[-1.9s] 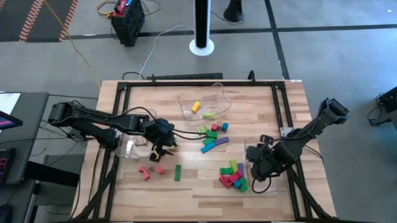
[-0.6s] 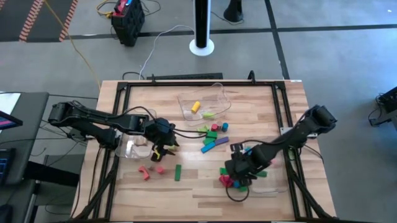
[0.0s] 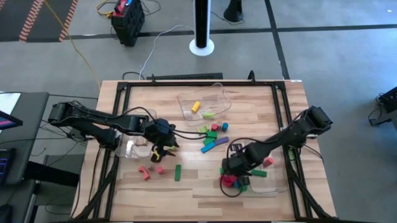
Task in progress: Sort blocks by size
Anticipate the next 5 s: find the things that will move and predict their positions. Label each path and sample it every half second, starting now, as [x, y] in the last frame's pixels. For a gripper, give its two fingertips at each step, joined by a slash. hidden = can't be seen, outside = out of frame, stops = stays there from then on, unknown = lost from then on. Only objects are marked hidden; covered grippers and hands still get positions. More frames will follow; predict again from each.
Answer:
purple rectangular block: [221, 141] [221, 141] [221, 141] hidden hidden hidden hidden hidden hidden hidden [204, 147]
robot's left gripper: [179, 147]/[175, 155] [179, 147]/[176, 155] [179, 147]/[176, 155] [179, 147]/[176, 155] [180, 147]/[176, 155] [179, 147]/[176, 155] [179, 147]/[176, 155] [179, 147]/[176, 155] [182, 146]/[178, 154] [191, 142]/[187, 150] [197, 145]/[192, 153]
robot's right gripper: [234, 172]/[233, 165] [231, 164]/[232, 157] [230, 165]/[232, 157] [232, 167]/[234, 159] [227, 158]/[227, 150] [225, 145]/[224, 135] [224, 144]/[223, 135] [224, 147]/[223, 140] [223, 150]/[223, 145] [212, 151]/[211, 145] [204, 152]/[202, 145]

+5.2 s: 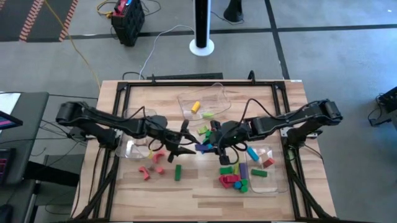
purple rectangular block: [203, 147] [203, 148] [201, 151] [196, 151] [196, 152] [196, 153] [197, 154] [197, 154] [197, 142] [193, 117] [179, 117]
robot's left gripper: [200, 144]/[196, 153] [202, 145]/[198, 154] [200, 150]/[197, 157] [198, 154]/[196, 158] [198, 155]/[195, 158] [199, 152]/[196, 157] [199, 153]/[197, 155] [198, 154]/[196, 156] [200, 137]/[199, 140] [196, 116]/[196, 118] [176, 115]/[176, 118]
robot's right gripper: [203, 152]/[202, 146] [205, 153]/[203, 147] [203, 157]/[201, 150] [198, 156]/[196, 149] [199, 156]/[197, 150] [200, 157]/[198, 151] [200, 157]/[198, 151] [202, 158]/[200, 150] [215, 149]/[215, 139] [221, 157]/[221, 146] [221, 157]/[221, 147]

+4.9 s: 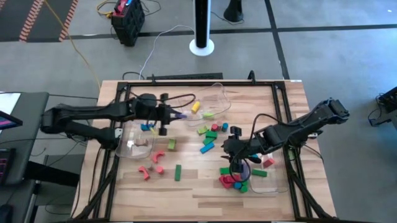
purple rectangular block: [179, 116] [179, 124] [186, 130] [204, 134] [221, 137] [229, 140] [230, 142] [230, 142] [229, 141] [233, 142] [246, 147]
robot's left gripper: [181, 115]/[181, 117] [172, 120]/[172, 123] [188, 131]/[188, 133] [206, 136]/[205, 138] [224, 138]/[223, 141] [231, 139]/[230, 142] [231, 141]/[230, 144] [231, 141]/[230, 144] [230, 142]/[229, 145] [230, 141]/[228, 146] [222, 139]/[218, 147]
robot's right gripper: [221, 157]/[221, 147] [221, 157]/[221, 147] [228, 165]/[228, 154] [236, 161]/[236, 149] [242, 160]/[244, 149] [242, 155]/[244, 144] [232, 149]/[235, 139] [231, 146]/[232, 141] [231, 145]/[232, 141] [236, 146]/[237, 141] [248, 150]/[249, 146]

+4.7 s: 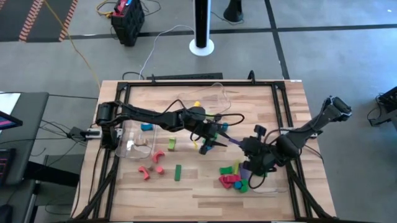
purple rectangular block: [236, 142] [252, 150] [263, 156] [265, 158] hidden [259, 167] hidden hidden [259, 167] stops
robot's left gripper: [229, 139]/[227, 146] [211, 141]/[207, 148] [193, 149]/[188, 156] [190, 156]/[185, 163] [184, 155]/[179, 162] [183, 155]/[178, 162] [181, 160]/[176, 167] [179, 165]/[174, 171] [177, 169]/[171, 176] [176, 170]/[170, 177] [176, 174]/[170, 181]
robot's right gripper: [239, 146]/[241, 142] [256, 155]/[257, 151] [268, 160]/[270, 156] [268, 164]/[271, 160] [267, 165]/[271, 160] [257, 168]/[260, 158] [237, 177]/[238, 167] [229, 181]/[232, 172] [223, 180]/[226, 172] [225, 184]/[230, 176] [227, 184]/[231, 177]

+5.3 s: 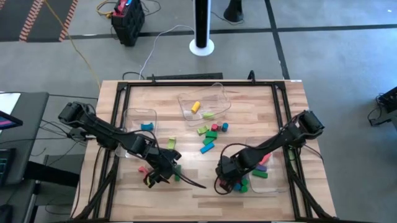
robot's left gripper: [176, 176]/[170, 183] [176, 177]/[170, 184] [176, 178]/[170, 185] [176, 178]/[170, 185] [176, 178]/[170, 185] [177, 178]/[170, 185] [177, 178]/[170, 185] [177, 178]/[170, 185] [177, 178]/[171, 185] [177, 177]/[171, 184] [184, 171]/[179, 179]
robot's right gripper: [229, 183]/[233, 177] [227, 183]/[231, 176] [226, 186]/[231, 179] [227, 182]/[231, 176] [224, 183]/[228, 176] [224, 182]/[225, 174] [222, 182]/[220, 174] [225, 182]/[222, 174] [223, 180]/[221, 176] [221, 177]/[221, 175] [217, 173]/[217, 170]

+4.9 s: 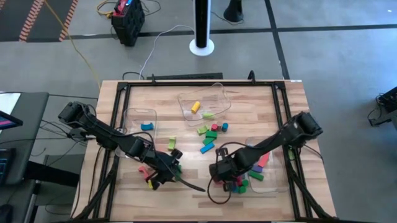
red arch block: [219, 178] [211, 173] [206, 172] [201, 171] [195, 170] [196, 170] [196, 171] [194, 172] [179, 159] [158, 139] [147, 136]
robot's left gripper: [182, 174]/[176, 181] [194, 164]/[190, 171] [196, 168]/[192, 173] [197, 168]/[192, 175] [204, 169]/[198, 175] [201, 172]/[196, 177] [200, 173]/[197, 176] [198, 173]/[195, 177] [183, 159]/[180, 164] [160, 134]/[160, 140] [142, 126]/[144, 132]
robot's right gripper: [219, 174]/[218, 171] [212, 170]/[211, 167] [206, 167]/[206, 164] [200, 165]/[200, 162] [198, 167]/[198, 164] [199, 168]/[198, 165] [199, 168]/[198, 165] [201, 169]/[200, 163] [208, 169]/[206, 159] [216, 173]/[214, 162] [217, 174]/[215, 164]

